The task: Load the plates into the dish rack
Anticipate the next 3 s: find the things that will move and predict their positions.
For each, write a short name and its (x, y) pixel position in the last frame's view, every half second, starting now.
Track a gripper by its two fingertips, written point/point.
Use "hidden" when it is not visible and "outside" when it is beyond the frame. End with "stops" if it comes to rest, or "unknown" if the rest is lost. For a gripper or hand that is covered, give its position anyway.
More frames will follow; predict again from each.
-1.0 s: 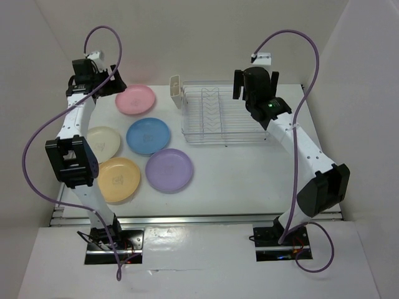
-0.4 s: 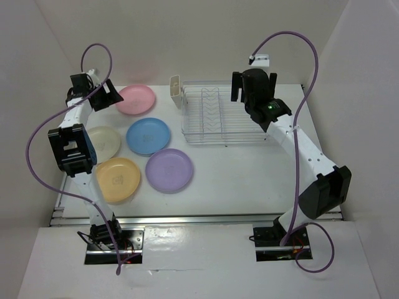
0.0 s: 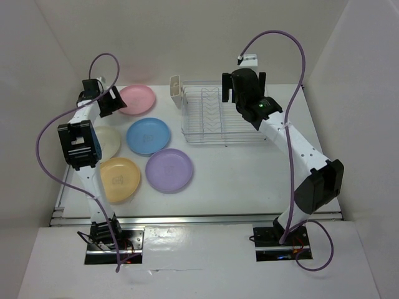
pink plate: (135, 100) (135, 100) (136, 99) (137, 98) (141, 101) (143, 105) (141, 96)
blue plate: (148, 136) (148, 136) (148, 136) (148, 136) (147, 138) (145, 141) (143, 143)
purple plate: (169, 170) (169, 170) (169, 170) (169, 170) (170, 173) (172, 176) (173, 179)
robot's left gripper: (114, 112)/(127, 106) (116, 109)/(131, 103) (118, 114)/(131, 109) (124, 112)/(130, 109) (128, 112)/(128, 112) (127, 113)/(127, 113) (120, 97)/(120, 97)
robot's right gripper: (229, 91)/(253, 90) (222, 94)/(245, 92) (220, 94)/(244, 92) (217, 96)/(240, 94) (218, 96)/(241, 93) (217, 96)/(240, 93) (213, 98)/(236, 94)

